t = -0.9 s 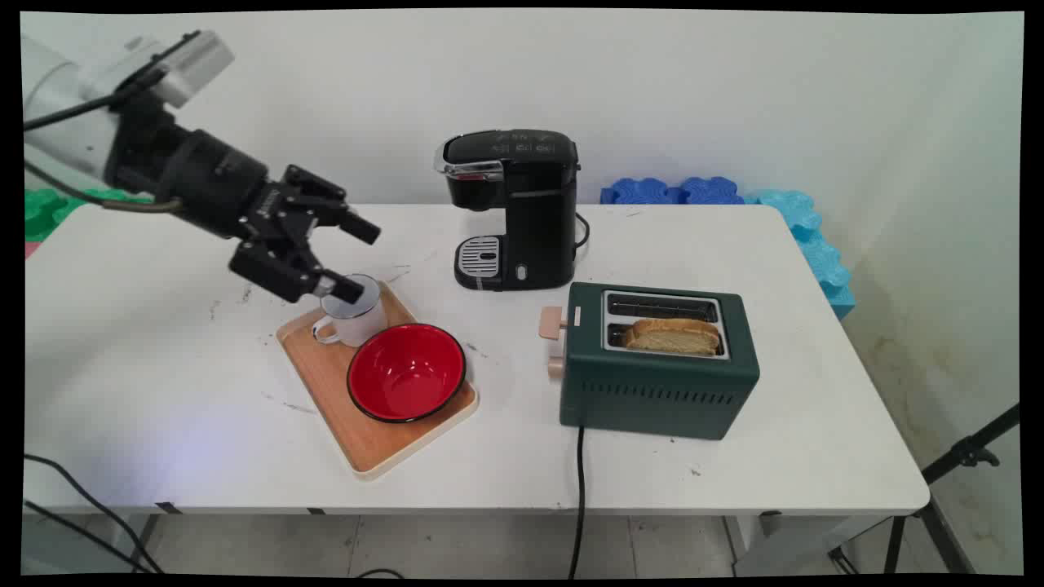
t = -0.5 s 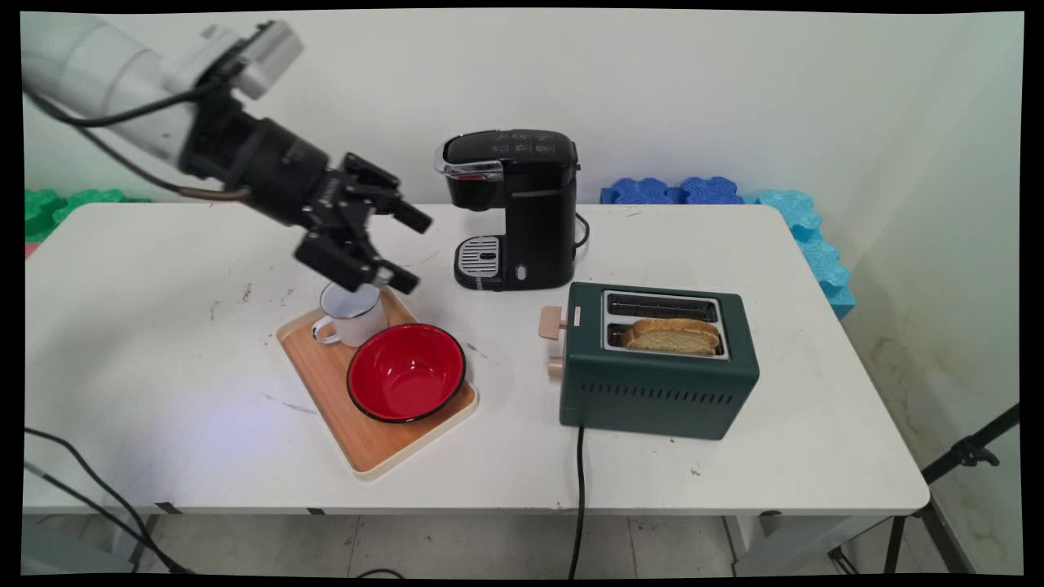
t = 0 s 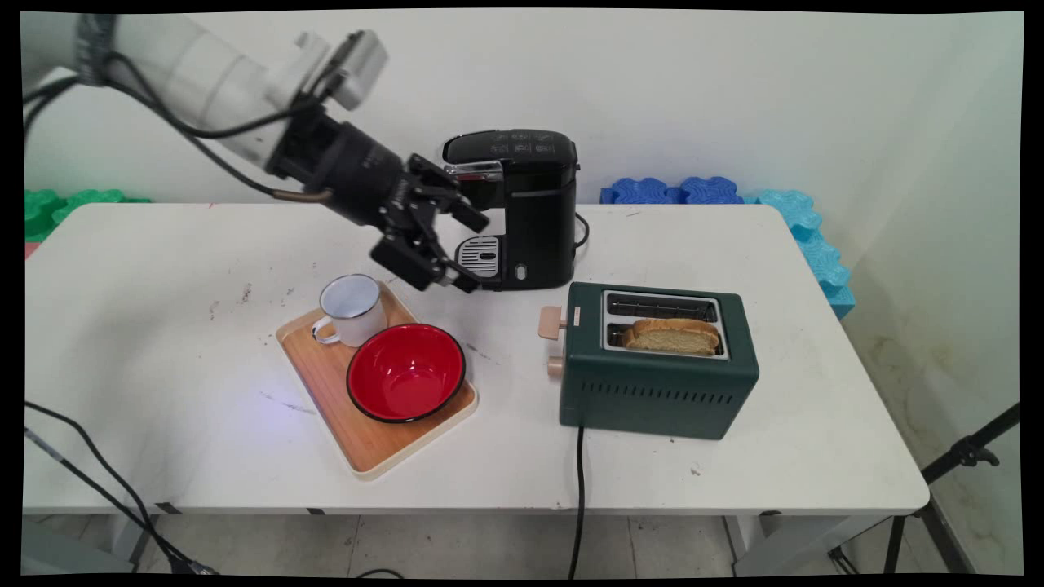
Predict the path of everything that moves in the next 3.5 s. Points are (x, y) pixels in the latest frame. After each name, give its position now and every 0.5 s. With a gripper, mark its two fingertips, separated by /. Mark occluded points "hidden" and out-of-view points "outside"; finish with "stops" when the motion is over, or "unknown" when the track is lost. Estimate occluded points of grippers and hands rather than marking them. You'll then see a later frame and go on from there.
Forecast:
beige toaster lever: (551, 323) (551, 323) (551, 323) (551, 323) (551, 326) (550, 333) (550, 340) (550, 344)
black robot gripper: (486, 225)/(476, 285) (529, 265)/(525, 278) (537, 289)/(532, 298) (544, 305)/(539, 313) (549, 317)/(544, 326) (551, 327)/(546, 335) (551, 333)/(546, 342) (551, 338)/(546, 346)

